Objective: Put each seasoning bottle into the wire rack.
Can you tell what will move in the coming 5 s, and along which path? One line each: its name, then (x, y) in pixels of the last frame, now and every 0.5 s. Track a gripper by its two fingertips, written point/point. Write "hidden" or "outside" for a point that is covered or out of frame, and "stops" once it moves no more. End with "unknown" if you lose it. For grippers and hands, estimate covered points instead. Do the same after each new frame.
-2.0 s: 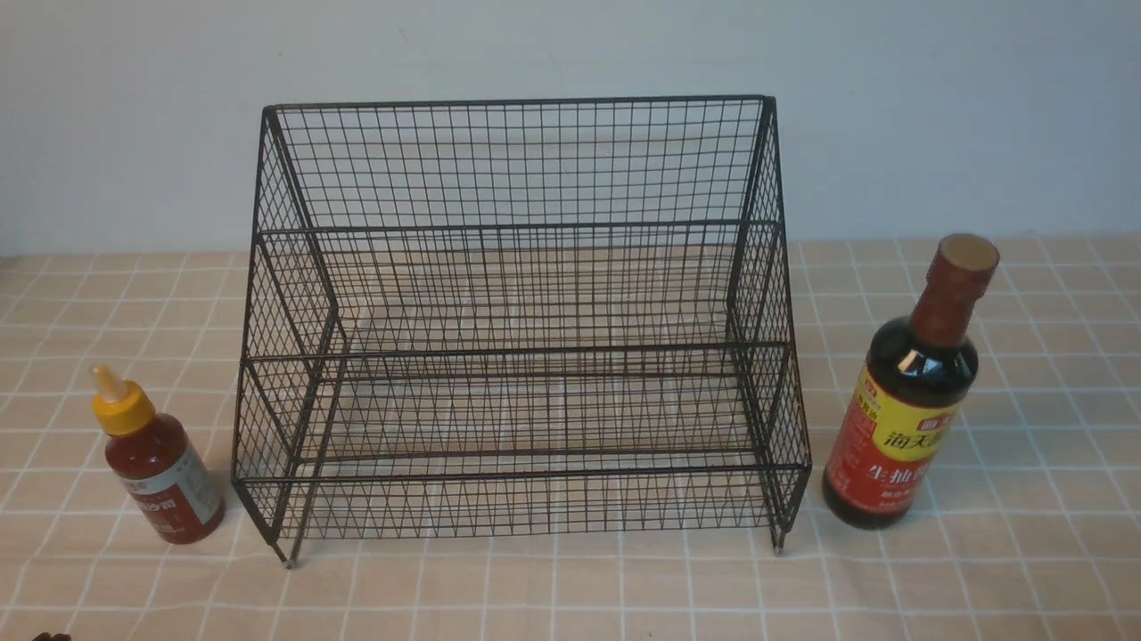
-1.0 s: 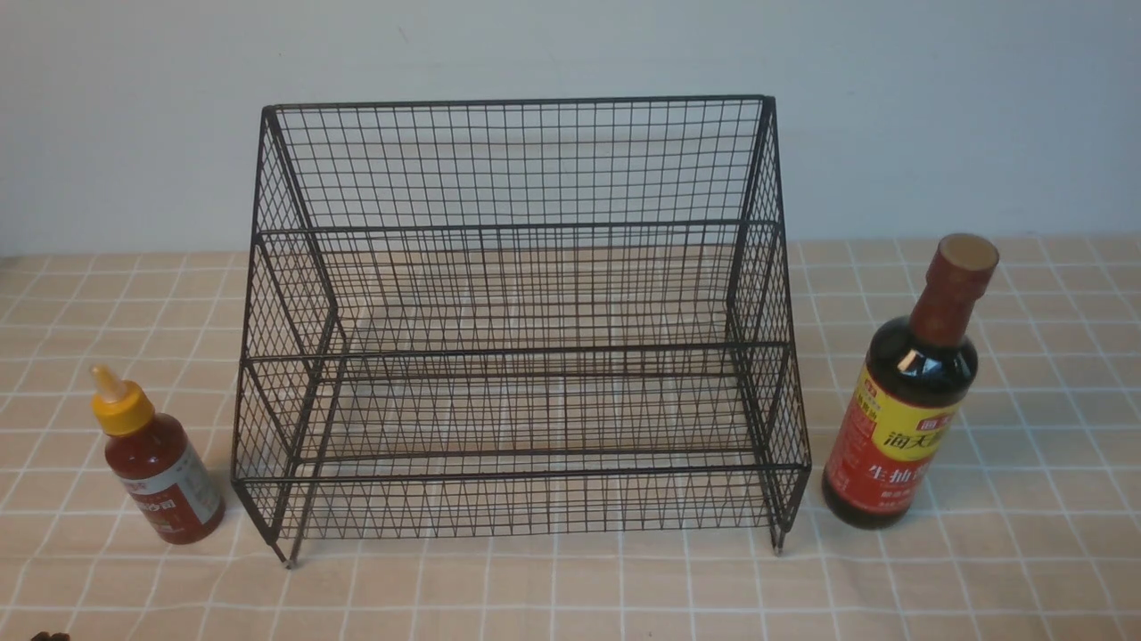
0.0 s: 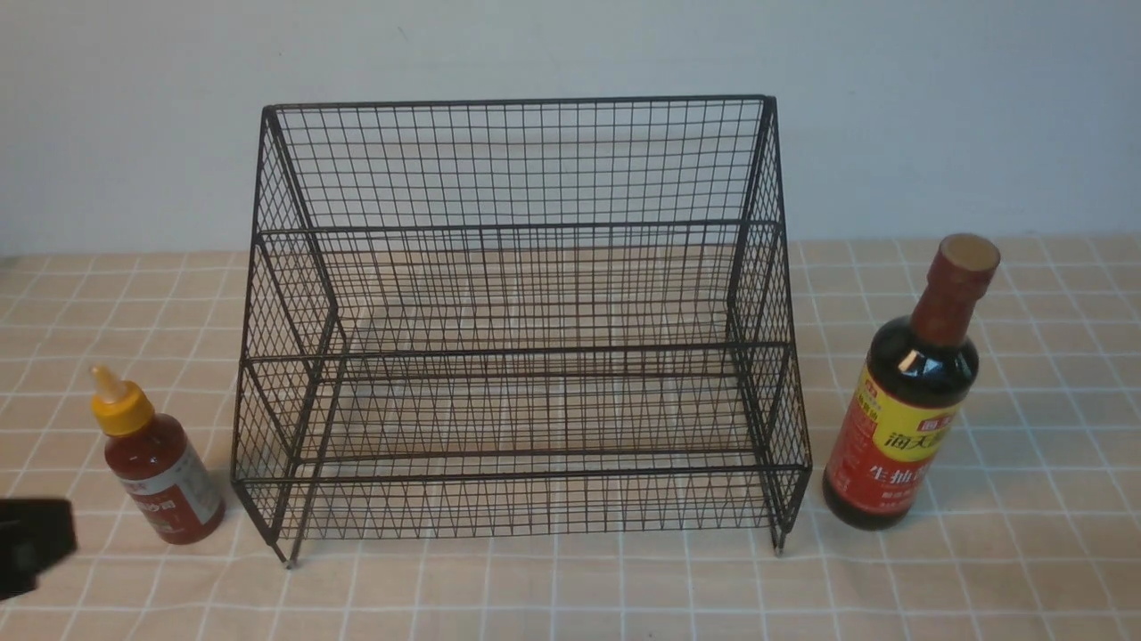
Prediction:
red sauce bottle with yellow cap: (157, 467) (157, 467) (157, 467) (157, 467) (157, 467) (157, 467) (152, 460) (127, 428) (184, 358) (303, 390) (326, 443)
robot's left gripper: (39, 511)/(39, 511) outside (62, 297)/(63, 297) (75, 325)/(151, 326) (91, 381)/(190, 383) (63, 424)/(165, 424) (63, 436)/(161, 429) (94, 436)/(145, 432) (49, 288)/(110, 276) (246, 355)/(300, 352) (291, 415)/(339, 414)

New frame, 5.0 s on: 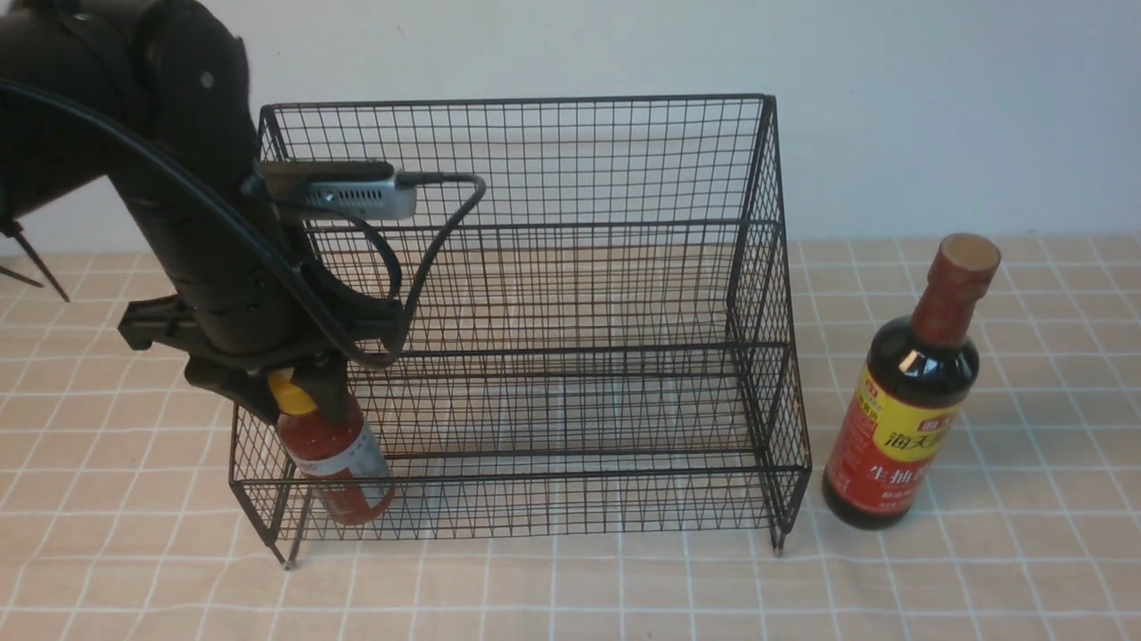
dark soy sauce bottle: (907, 395) (907, 395) (907, 395) (908, 395) (910, 395) (971, 327) (936, 202) (831, 160) (770, 166) (745, 260) (733, 296)
robot's left gripper: (291, 415)/(339, 414) (292, 326)/(377, 325) (143, 284)/(145, 284) outside outside stops
robot's right gripper: outside outside (1038, 223)/(1118, 224) (902, 261)/(983, 237) (916, 293)/(956, 282) (971, 233)/(1016, 219) outside outside outside (729, 106)/(765, 96) (679, 186)/(721, 162)

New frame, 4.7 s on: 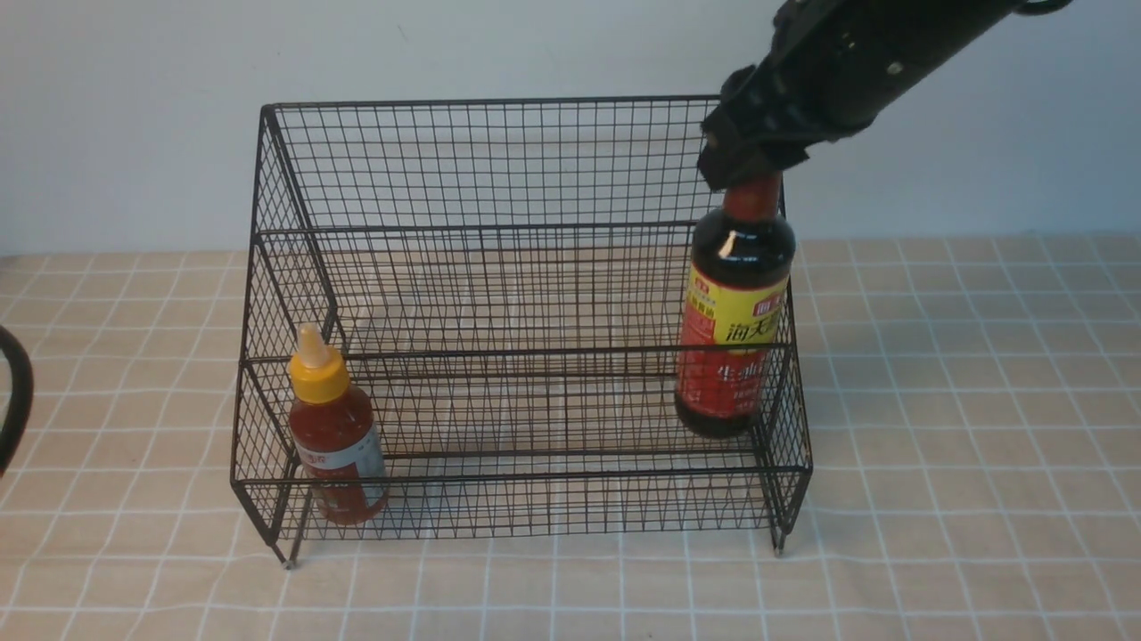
robot's left gripper: outside outside outside outside (23, 326)/(23, 326) outside outside outside outside outside outside
robot's right gripper: (710, 166)/(744, 150) (684, 175)/(743, 147) outside outside outside outside stops

